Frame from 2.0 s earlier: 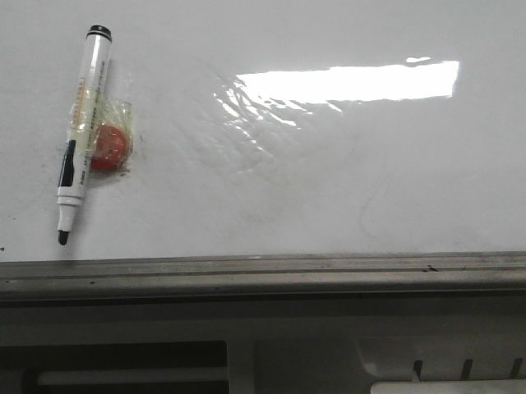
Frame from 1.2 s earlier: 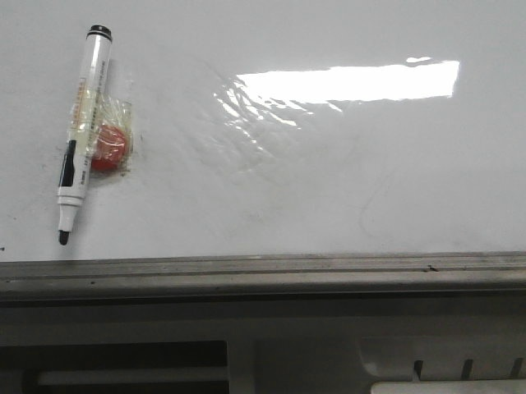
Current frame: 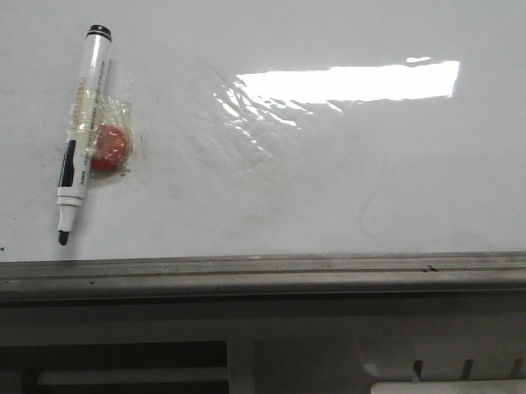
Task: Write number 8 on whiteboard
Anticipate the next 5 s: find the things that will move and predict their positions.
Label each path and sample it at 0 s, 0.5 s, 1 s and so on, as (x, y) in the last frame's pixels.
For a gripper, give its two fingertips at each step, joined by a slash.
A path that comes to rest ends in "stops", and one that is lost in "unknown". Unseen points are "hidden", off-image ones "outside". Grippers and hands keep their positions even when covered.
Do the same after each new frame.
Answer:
white marker with taped red magnet: (86, 133) (86, 133) (86, 133) (86, 133) (86, 133) (86, 133) (87, 133) (88, 132) (119, 115) (211, 55) (226, 65)
left gripper: outside outside outside outside outside outside (69, 134)/(44, 137) (95, 175)/(79, 167) (119, 173)/(104, 160) (195, 133)/(174, 103) (206, 147)/(183, 111)
right gripper: outside outside outside outside outside outside outside outside outside (437, 0)/(473, 30) (212, 8)/(294, 37)

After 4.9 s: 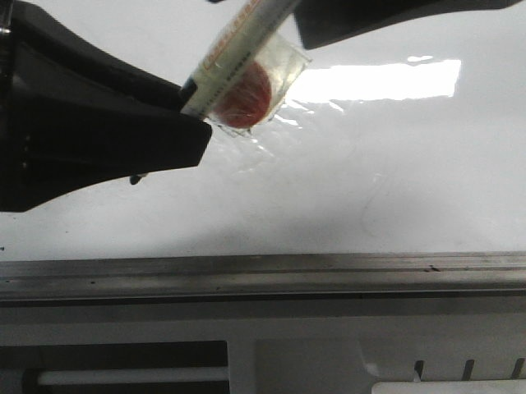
white marker with taped red magnet: (228, 63) (221, 64) (222, 24) (228, 5) (229, 40) (259, 72) (230, 0) (188, 13) (194, 66) (176, 72) (122, 81)
left gripper: (206, 144)/(184, 110) (204, 153)/(181, 115) outside outside outside outside outside outside (157, 140)/(123, 106) (178, 154)/(152, 133) (137, 139)/(111, 133)
right gripper: (212, 0)/(302, 37) (214, 31)/(270, 35) outside outside outside (251, 49)/(292, 48) outside outside (174, 17)/(233, 12) (159, 17)/(231, 19) (125, 5)/(233, 29)

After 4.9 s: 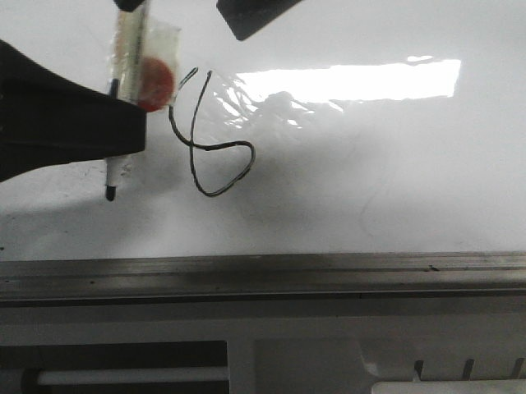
white marker with taped red magnet: (131, 69) (86, 128) stops
left gripper: (145, 130)/(122, 121) (104, 176)/(70, 182) (96, 151)/(58, 171) (90, 132)/(48, 163) outside outside outside outside outside outside outside
right gripper: (125, 5)/(233, 29) (125, 5)/(233, 30) (119, 2)/(227, 13) (115, 0)/(222, 0) outside outside outside outside outside outside outside

